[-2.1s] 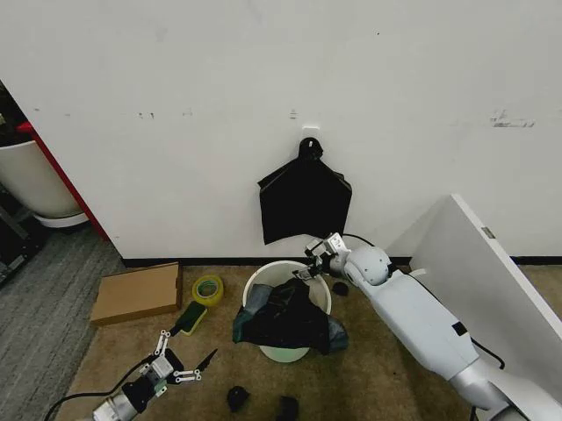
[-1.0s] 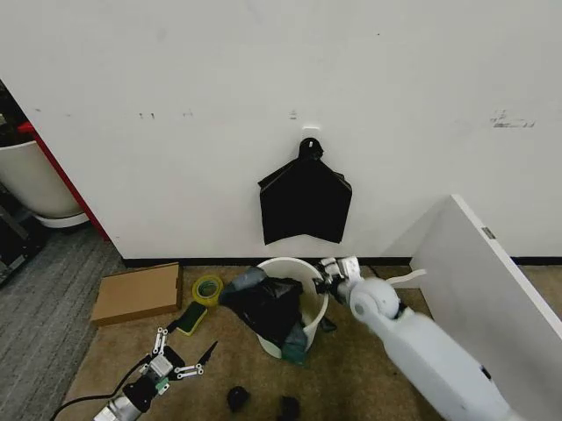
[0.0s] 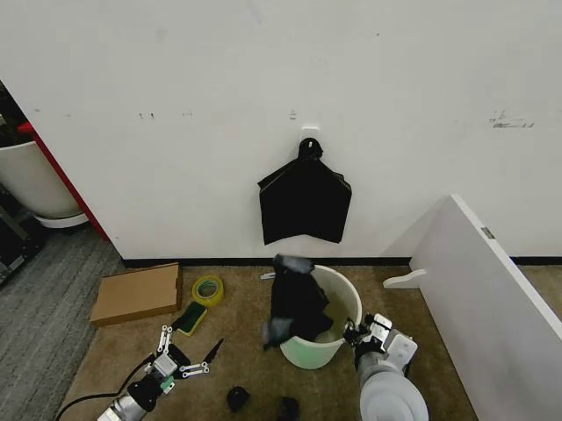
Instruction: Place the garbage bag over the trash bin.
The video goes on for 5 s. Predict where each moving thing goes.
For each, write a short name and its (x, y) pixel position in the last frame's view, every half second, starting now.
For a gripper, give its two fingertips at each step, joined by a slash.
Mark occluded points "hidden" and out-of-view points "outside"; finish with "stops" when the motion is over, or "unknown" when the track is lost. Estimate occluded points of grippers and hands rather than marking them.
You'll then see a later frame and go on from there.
white trash bin: (316, 317) (316, 316) (315, 316) (314, 316) (314, 316) (314, 316) (314, 316) (314, 316) (313, 316) (306, 327) (300, 330)
robot's left gripper: (193, 311)/(221, 338) (196, 313)/(223, 340) (190, 314)/(217, 339) (213, 289)/(241, 310) (237, 278)/(262, 286) (262, 274)/(287, 283) (271, 286)/(294, 298) (277, 282)/(300, 292) (283, 287)/(293, 292) (275, 292)/(275, 292) (273, 303)/(273, 303)
robot's right gripper: (358, 327)/(350, 322) (340, 298)/(314, 289) (334, 297)/(309, 293) (322, 299)/(317, 298) (322, 293)/(322, 293) (323, 291)/(323, 291) (323, 287)/(323, 287) (320, 290)/(320, 290) (321, 288)/(321, 288) (328, 278)/(328, 278) (328, 265)/(327, 265)

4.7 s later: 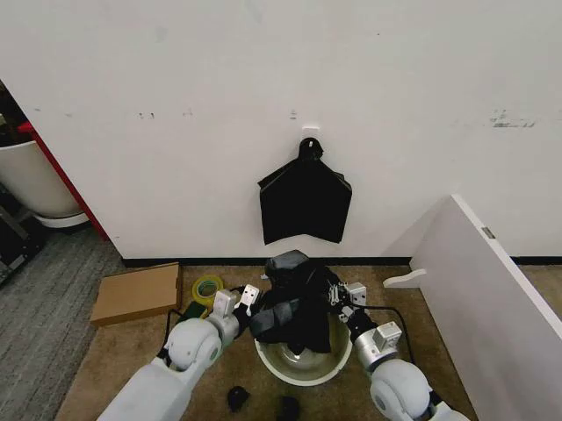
white trash bin: (303, 334) (298, 328) (290, 313) (280, 292) (280, 282) (286, 280) (292, 279) (295, 277) (295, 275) stops
black garbage bag: (297, 301) (299, 298) (293, 290) (283, 280) (282, 275) (288, 273) (293, 272) (296, 270) (297, 268) stops
robot's left gripper: (274, 298)/(274, 298) (273, 300)/(274, 300) (254, 263)/(254, 263) (243, 246)/(244, 246) (242, 243)/(243, 243) (239, 246)/(240, 246) (247, 249)/(247, 249) (254, 245)/(254, 245) (255, 242)/(255, 243) stops
robot's right gripper: (326, 270)/(325, 270) (341, 268)/(340, 268) (337, 286)/(337, 286) (315, 302)/(315, 303) (333, 287)/(322, 293) (384, 312)/(352, 308) (330, 292)/(294, 316) (322, 302)/(301, 321) (317, 306)/(303, 322) (315, 306)/(307, 316) (323, 301)/(318, 308)

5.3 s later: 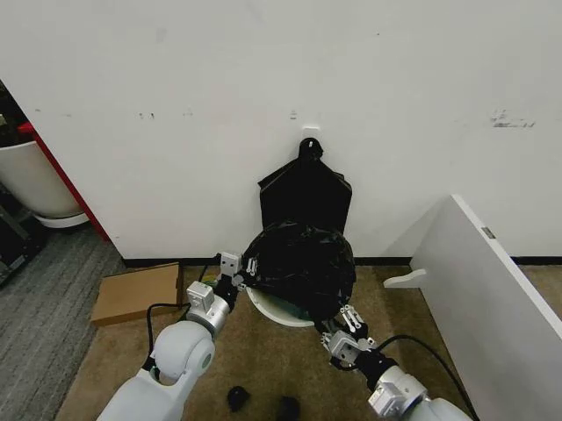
white trash bin: (299, 275) (299, 275) (294, 271) (292, 265) (296, 263) (294, 265) (287, 275) (288, 274) (294, 267) (299, 266) (303, 268)
black garbage bag: (301, 269) (300, 269) (296, 269) (293, 272) (296, 263) (294, 264) (287, 277) (287, 276) (293, 269) (299, 269) (304, 274)
robot's left gripper: (259, 242)/(259, 242) (258, 242)/(258, 242) (251, 239)/(252, 239) (248, 232)/(249, 232) (255, 236)/(255, 236) (250, 247)/(250, 247) (244, 251)/(245, 251) (247, 252)/(247, 252) (251, 247)/(252, 247) (254, 248)/(255, 248) (258, 252)/(258, 252)
robot's right gripper: (325, 298)/(313, 315) (318, 306)/(314, 311) (301, 311)/(301, 311) (288, 342)/(288, 342) (301, 313)/(301, 313) (322, 292)/(322, 293) (350, 323)/(349, 344) (326, 269)/(298, 297) (309, 277)/(288, 285) (318, 276)/(318, 276) (316, 267)/(316, 267)

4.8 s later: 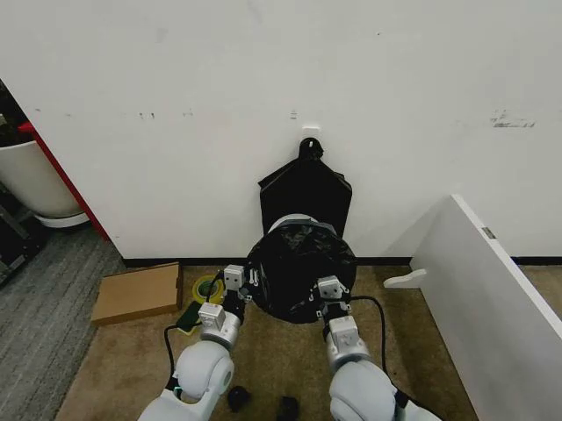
white trash bin: (300, 268) (306, 268) (306, 270) (308, 278) (308, 281) (297, 276) (298, 275) (310, 288) (307, 283) (300, 277) (298, 277)
black garbage bag: (301, 272) (308, 276) (306, 280) (309, 289) (309, 292) (297, 283) (299, 281) (310, 296) (305, 293) (299, 288) (297, 287)
robot's left gripper: (257, 252)/(257, 252) (262, 252)/(262, 252) (261, 255)/(261, 255) (267, 258)/(268, 258) (267, 256)/(267, 256) (253, 252)/(253, 252) (254, 251)/(254, 251) (262, 260)/(262, 260) (255, 259)/(255, 259) (249, 257)/(249, 257) (263, 263)/(263, 263)
robot's right gripper: (319, 266)/(319, 266) (311, 268)/(311, 268) (313, 262)/(313, 262) (321, 256)/(321, 256) (332, 253)/(331, 253) (314, 248)/(306, 251) (320, 255)/(294, 267) (338, 265)/(308, 273) (336, 259)/(304, 270) (319, 250)/(288, 268) (330, 261)/(301, 274)

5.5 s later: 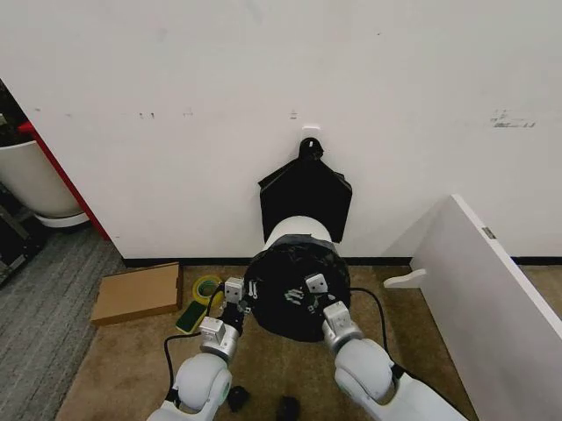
white trash bin: (297, 277) (293, 277) (279, 278) (276, 277) (276, 275) (284, 279) (279, 275) (258, 271) (237, 258) (240, 257) (254, 257)
black garbage bag: (296, 288) (293, 286) (278, 291) (272, 294) (269, 296) (277, 298) (272, 291) (256, 279) (235, 259) (239, 257) (250, 257)
robot's left gripper: (256, 262)/(257, 263) (251, 260)/(251, 260) (238, 267)/(238, 267) (238, 265)/(238, 265) (234, 262)/(234, 262) (243, 263)/(243, 263) (238, 262)/(238, 262) (219, 260)/(219, 260) (206, 269)/(206, 269) (210, 272)/(210, 272) (222, 270)/(222, 270)
robot's right gripper: (316, 261)/(285, 275) (292, 264)/(262, 287) (313, 226)/(277, 253) (328, 244)/(300, 268) (321, 250)/(299, 282) (330, 242)/(308, 270) (332, 230)/(310, 258) (342, 225)/(314, 250) (345, 259)/(313, 267) (323, 272)/(293, 289) (318, 267)/(288, 283)

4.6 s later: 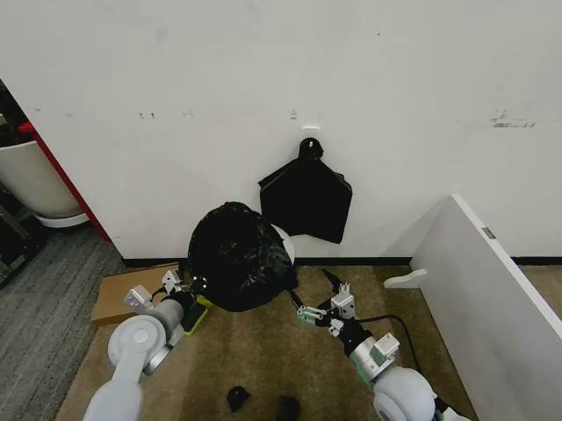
white trash bin: (242, 257) (257, 257) (260, 257) (262, 258) (264, 261) (273, 273) (266, 306) (277, 316) (280, 309) (284, 303) (284, 302)
black garbage bag: (241, 257) (253, 257) (256, 256) (257, 258) (259, 261) (270, 273) (265, 307) (276, 318) (280, 308) (285, 298) (285, 296)
robot's left gripper: (211, 272)/(211, 272) (224, 271)/(224, 271) (228, 272)/(228, 272) (228, 272)/(228, 272) (229, 273)/(229, 273) (237, 280)/(237, 280) (231, 308)/(231, 308) (241, 317)/(245, 316) (224, 296)/(244, 291) (188, 245)/(223, 244) (160, 255)/(203, 252)
robot's right gripper: (322, 271)/(292, 288) (318, 265)/(289, 281) (323, 264)/(295, 282) (327, 261)/(301, 284) (330, 261)/(304, 285) (340, 279)/(327, 318) (354, 226)/(320, 244) (347, 229)/(314, 249) (347, 230)/(314, 249) (373, 231)/(336, 244) (389, 241)/(348, 248)

